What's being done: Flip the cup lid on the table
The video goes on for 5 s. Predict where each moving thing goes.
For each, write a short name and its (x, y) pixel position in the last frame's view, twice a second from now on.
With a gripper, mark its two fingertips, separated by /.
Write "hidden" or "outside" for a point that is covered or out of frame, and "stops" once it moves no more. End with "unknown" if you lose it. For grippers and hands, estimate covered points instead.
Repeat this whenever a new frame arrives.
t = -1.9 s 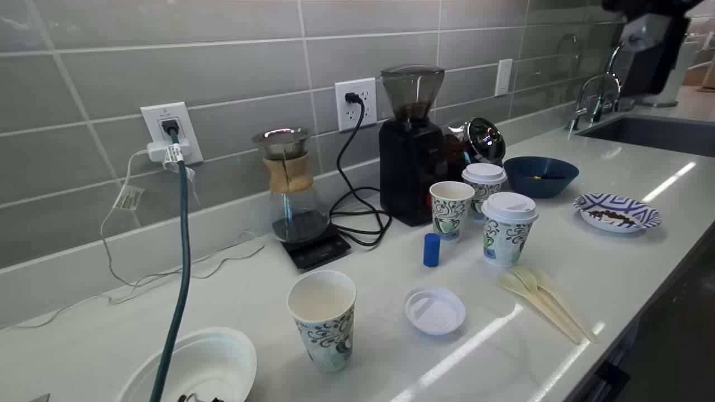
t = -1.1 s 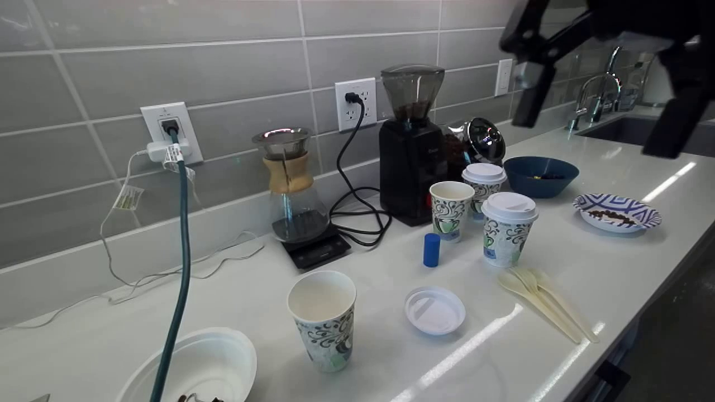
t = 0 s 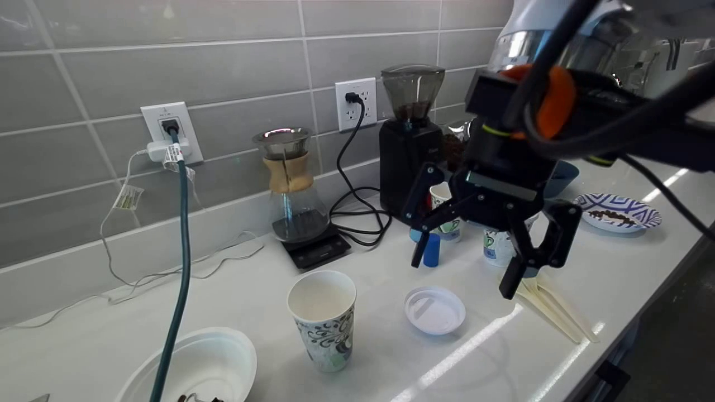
gripper: (503, 292)/(421, 265) (477, 307)/(405, 281) (474, 298)/(407, 275) (462, 307)/(404, 286) (465, 318)/(408, 298) (462, 318)/(407, 297) (459, 315)/(404, 293) (460, 318)/(406, 295) (461, 319)/(407, 296) (458, 314)/(404, 291) (451, 308)/(398, 286)

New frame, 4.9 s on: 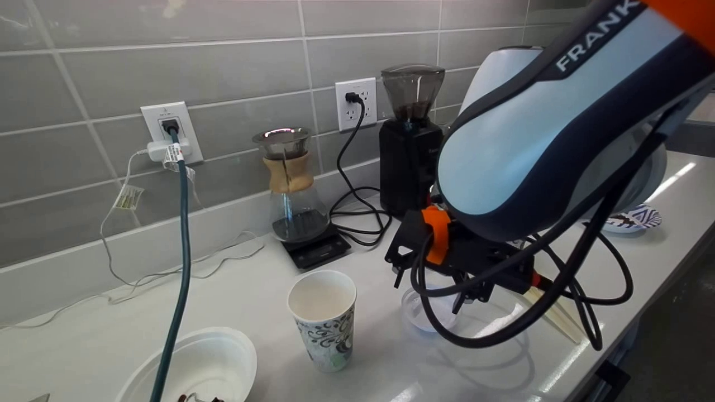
white plastic cup lid: (431, 308) (431, 308) (432, 306) (432, 304) (425, 296) (398, 277) (371, 257) (360, 250) (376, 266) (361, 270) (360, 270)
gripper: (452, 308)/(399, 285) (453, 311)/(400, 288) (458, 317)/(406, 294) (457, 316)/(407, 294) (442, 309)/(419, 299) (420, 291)/(417, 290) (359, 262)/(357, 261) (356, 256)/(355, 255) (380, 274)/(370, 263) (399, 279)/(371, 253) (422, 280)/(382, 253)

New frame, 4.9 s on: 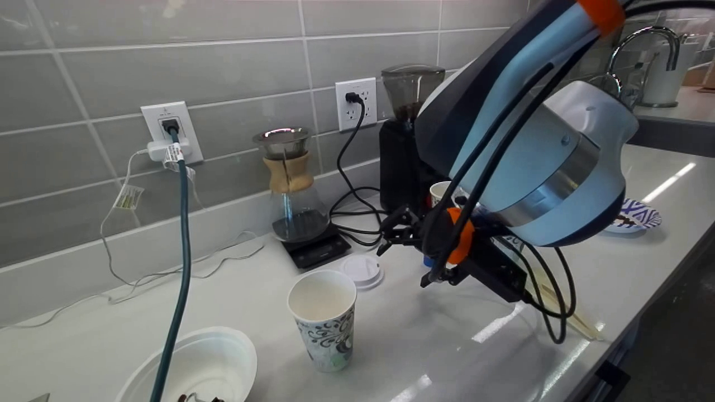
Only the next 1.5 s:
gripper: (421, 283)/(381, 254) (443, 243)/(395, 224) (461, 192)/(409, 186) (475, 182)/(422, 186)

